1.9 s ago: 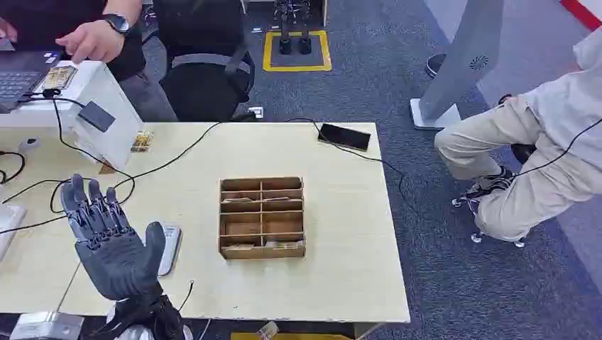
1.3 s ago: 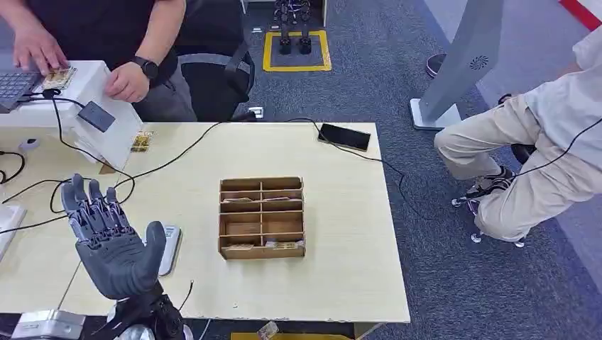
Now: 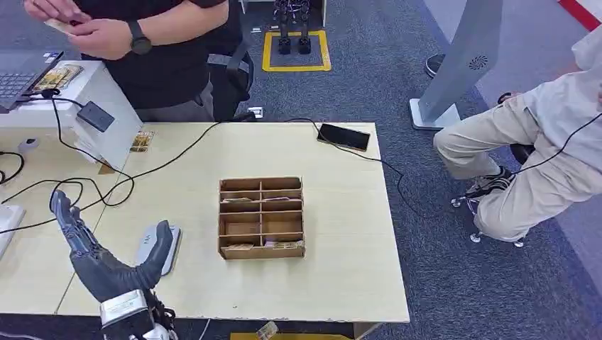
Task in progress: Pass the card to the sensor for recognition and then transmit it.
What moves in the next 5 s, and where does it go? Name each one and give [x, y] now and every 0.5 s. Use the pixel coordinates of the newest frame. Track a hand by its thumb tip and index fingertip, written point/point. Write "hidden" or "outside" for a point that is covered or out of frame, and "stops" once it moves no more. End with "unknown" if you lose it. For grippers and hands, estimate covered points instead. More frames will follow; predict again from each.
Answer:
yellow printed card: [62, 27] [162, 106] [158, 175] [161, 204] [161, 185] [163, 182] [162, 180] [167, 178] [163, 180] [148, 197] [147, 216]
grey robot hand: [164, 224]/[62, 195] [162, 227]/[60, 192] [160, 226]/[68, 190] [170, 212]/[114, 173] [166, 200]/[122, 151] [162, 200]/[118, 146] [164, 195]/[150, 162] [162, 183]/[162, 177] [161, 184]/[160, 177] [146, 201]/[145, 194] [143, 219]/[142, 213]
standing person's left hand (as seen in image): [77, 17]/[62, 21] [77, 19]/[72, 28] [78, 24]/[74, 34] [80, 31]/[77, 42] [81, 34]/[79, 45] [82, 36]/[80, 46] [83, 35]/[82, 46] [84, 35]/[83, 46] [87, 36]/[86, 48] [87, 34]/[86, 47] [81, 29]/[80, 43]
standing person's right hand (as seen in image): [72, 30]/[70, 39] [167, 103]/[152, 106] [167, 161]/[175, 166] [167, 186]/[177, 187] [167, 171]/[177, 173] [169, 169]/[180, 171] [167, 166]/[179, 169] [184, 163]/[194, 178] [223, 178]/[239, 179] [169, 207]/[178, 216] [153, 220]/[162, 231]
seated person's hand: outside [596, 90]/[593, 99] [571, 87]/[553, 99] [547, 89]/[533, 101] [543, 90]/[529, 101] [543, 90]/[531, 100] [543, 90]/[530, 99] [546, 92]/[532, 101] [547, 133]/[539, 142] [541, 159]/[532, 166] [535, 171]/[525, 182]

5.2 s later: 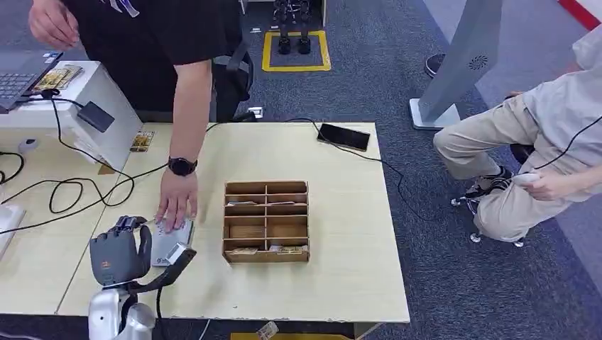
yellow printed card: [150, 224] [165, 245] [170, 248] [176, 250] [171, 234] [161, 193] [166, 167] [161, 155] [148, 139] [144, 139] [142, 143]
grey robot hand: [145, 227]/[144, 221] [164, 251]/[162, 243] [167, 254]/[164, 246] [171, 257]/[166, 249] [167, 241]/[158, 235] [165, 199]/[148, 199] [172, 174]/[153, 174] [172, 170]/[140, 163] [175, 173]/[114, 152] [179, 195]/[102, 150] [240, 250]/[185, 170]
standing person's right hand (as seen in image): [157, 221]/[167, 231] [180, 155]/[187, 165] [174, 150]/[182, 162] [169, 145]/[176, 160] [159, 153]/[172, 169] [162, 163]/[176, 180] [180, 151]/[184, 165] [171, 142]/[176, 154] [152, 131]/[159, 142] [145, 126]/[154, 138] [143, 128]/[154, 143]
seated person's hand: [533, 173]/[523, 187] [529, 174]/[520, 186] [550, 137]/[535, 147] [571, 99]/[551, 109] [585, 67]/[562, 75] [587, 47]/[563, 57] [586, 48]/[567, 60] [588, 60]/[578, 71] outside outside outside

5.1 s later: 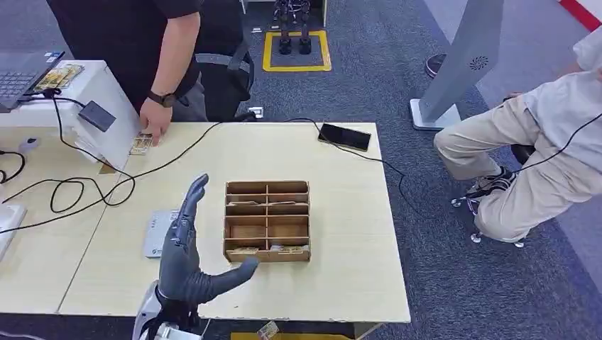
grey robot hand: [255, 262]/[206, 176] [286, 267]/[274, 200] [290, 262]/[299, 205] [286, 260]/[303, 207] [293, 268]/[310, 216] [297, 269]/[311, 215] [300, 266]/[310, 212] [303, 263]/[310, 209] [302, 262]/[308, 211] [301, 265]/[311, 216] [298, 265]/[310, 223]
standing person's left hand (as seen in image): outside outside [32, 13]/[21, 13] [39, 20]/[26, 16] [43, 21]/[30, 17] stops
standing person's right hand (as seen in image): [143, 129]/[154, 144] [137, 141]/[146, 147] [134, 144]/[143, 151] [137, 142]/[149, 149] [141, 141]/[151, 148] [143, 141]/[152, 148] stops
seated person's hand: outside [594, 56]/[587, 66] [587, 60]/[577, 72] [581, 63]/[571, 75] [575, 65]/[564, 76] [567, 69]/[556, 79] [558, 73]/[548, 83] [549, 76]/[540, 87] [542, 82]/[534, 93] [539, 85]/[532, 96] [537, 88]/[529, 100]

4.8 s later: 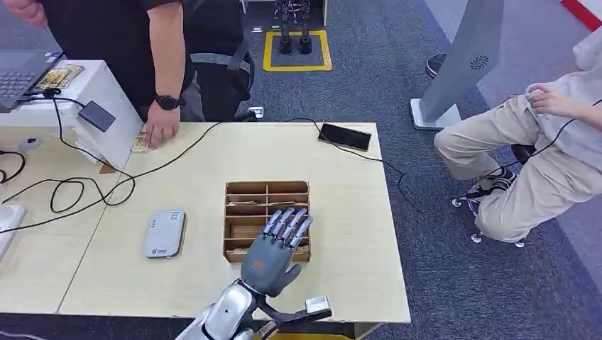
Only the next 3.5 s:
yellow printed card: [290, 249] [290, 249] [290, 250] [290, 250] [290, 252] [292, 251] [258, 174] [225, 98]
grey robot hand: [299, 267]/[311, 220] [296, 263]/[307, 229] [293, 259]/[303, 238] [291, 255]/[298, 247] [293, 257]/[301, 249] [293, 255]/[301, 246] [255, 178]/[255, 168] [216, 101]/[209, 90]
standing person's left hand (as seen in image): [45, 23]/[34, 17] [45, 23]/[34, 17] [46, 23]/[34, 17] [46, 23]/[35, 17] [48, 23]/[37, 18] [49, 24]/[38, 19] [55, 23]/[43, 17] [61, 22]/[49, 15]
standing person's right hand (as seen in image): [147, 142]/[153, 148] [147, 142]/[153, 148] [147, 142]/[153, 148] [147, 142]/[153, 148] [147, 142]/[153, 148] [149, 142]/[154, 148] [195, 122]/[191, 131] [241, 101]/[228, 115]
seated person's hand: [538, 87]/[530, 99] [535, 90]/[527, 101] [532, 93]/[524, 104] [529, 96]/[521, 106] [546, 75]/[532, 86] [583, 29]/[563, 43] [549, 20]/[532, 37] [515, 11]/[501, 31]

